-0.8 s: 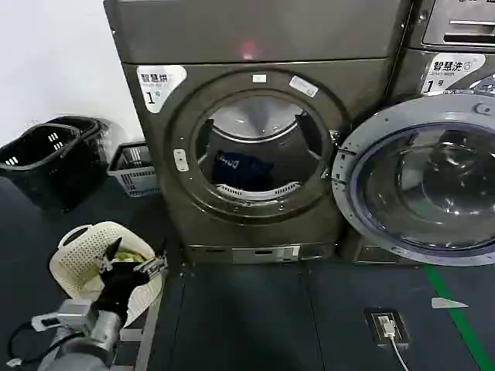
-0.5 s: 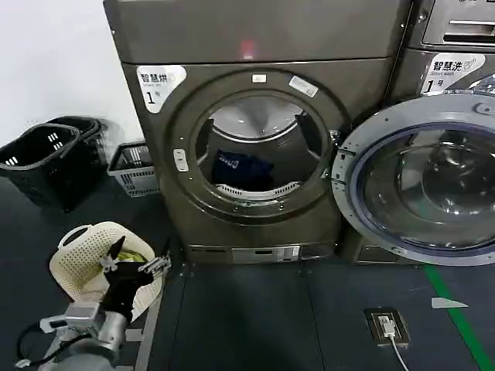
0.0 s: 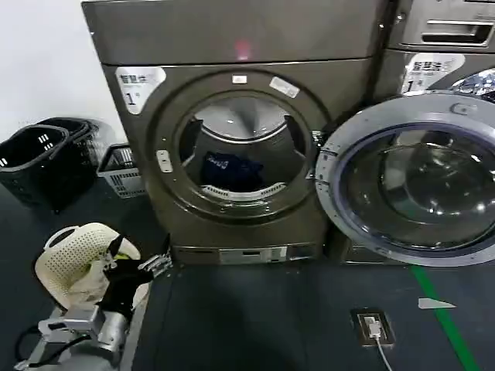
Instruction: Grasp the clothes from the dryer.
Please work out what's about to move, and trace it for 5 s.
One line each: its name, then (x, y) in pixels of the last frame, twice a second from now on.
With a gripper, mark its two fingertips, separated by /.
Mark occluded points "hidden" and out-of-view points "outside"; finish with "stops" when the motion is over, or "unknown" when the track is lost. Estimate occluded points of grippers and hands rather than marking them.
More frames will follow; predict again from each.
navy blue garment: (231, 172) (221, 171) (207, 171) (200, 171) (200, 171) (200, 174) (198, 181) (195, 189) (191, 199) (188, 210) (186, 223)
black two-finger gripper: (124, 233)/(169, 234) (125, 230)/(170, 231) (127, 229)/(172, 230) (128, 226)/(173, 226) (130, 221)/(176, 223) (130, 219)/(175, 223) stops

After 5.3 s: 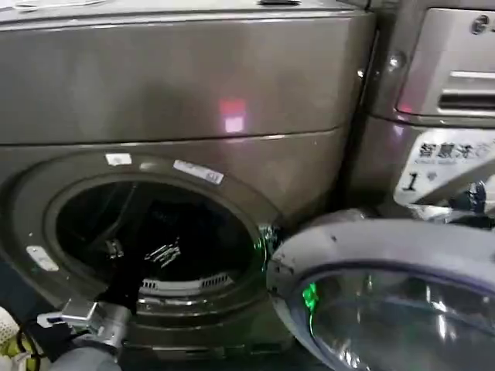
black two-finger gripper: (134, 218)/(179, 223) (138, 211)/(181, 216) (155, 194)/(190, 197) (165, 193)/(197, 196) (173, 209)/(205, 212) (169, 220)/(199, 226) (177, 225)/(196, 230) (187, 228)/(193, 230) (192, 216)/(197, 218) (194, 205)/(200, 206) (188, 202)/(193, 204)

